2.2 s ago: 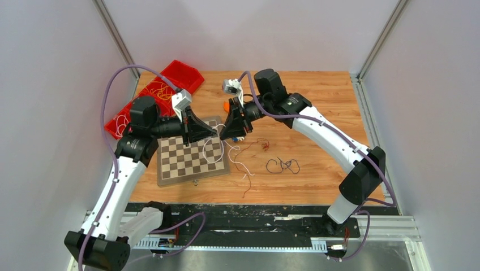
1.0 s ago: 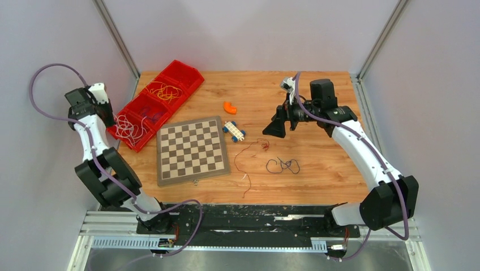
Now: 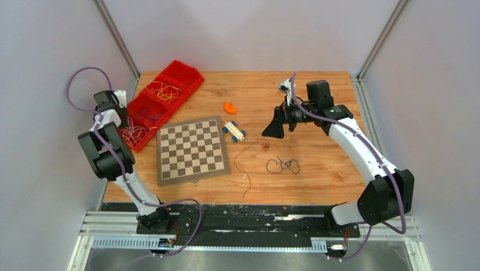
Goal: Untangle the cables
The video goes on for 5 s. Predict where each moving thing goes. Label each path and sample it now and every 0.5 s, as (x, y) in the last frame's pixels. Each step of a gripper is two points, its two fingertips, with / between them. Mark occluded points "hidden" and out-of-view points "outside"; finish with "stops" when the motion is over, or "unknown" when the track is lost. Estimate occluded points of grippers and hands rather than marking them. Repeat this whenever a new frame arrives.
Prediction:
thin red cable: (250, 159) (250, 159) (250, 159) (250, 159) (250, 159) (250, 147) hidden hidden hidden hidden hidden
robot's left gripper: (121, 126)/(121, 126) (114, 125)/(129, 125) (144, 94)/(164, 102) (237, 129)/(244, 139) (264, 131)/(268, 143) (263, 140)/(263, 140) (196, 48)/(196, 48) (180, 40)/(180, 40) (178, 40)/(178, 40) (181, 59)/(181, 59) (176, 73)/(181, 75)
robot's right gripper: (262, 133)/(271, 123) (264, 133)/(274, 123) (275, 147)/(286, 139) (283, 150)/(294, 145) (310, 144)/(323, 142) (315, 145)/(327, 144) (294, 155)/(305, 149) (282, 170)/(291, 159) (288, 170)/(288, 170) stops

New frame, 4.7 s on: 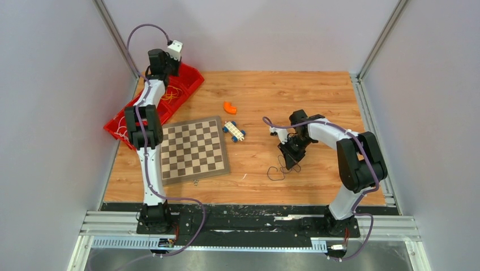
dark blue cable: (283, 168) (283, 168) (278, 159) (265, 142) (251, 138) (232, 149) (198, 135) (165, 120) (149, 113) stops
robot's left gripper: (179, 65)/(179, 65) (173, 72)/(184, 77) (164, 46)/(182, 54) (182, 69)/(196, 82) (232, 130)/(235, 153) (249, 146)/(250, 149) (230, 138)/(230, 138) (147, 89)/(147, 89) (141, 109)/(141, 109) (128, 95)/(146, 98) (125, 76)/(147, 80)
robot's right gripper: (287, 169)/(288, 168) (286, 167)/(286, 167) (282, 159)/(282, 158) (270, 134)/(270, 134) (254, 135)/(254, 135) (245, 145)/(245, 145) (256, 138)/(257, 127) (265, 140)/(273, 129) (266, 142)/(275, 132) (265, 142)/(274, 132) (282, 128)/(296, 120)

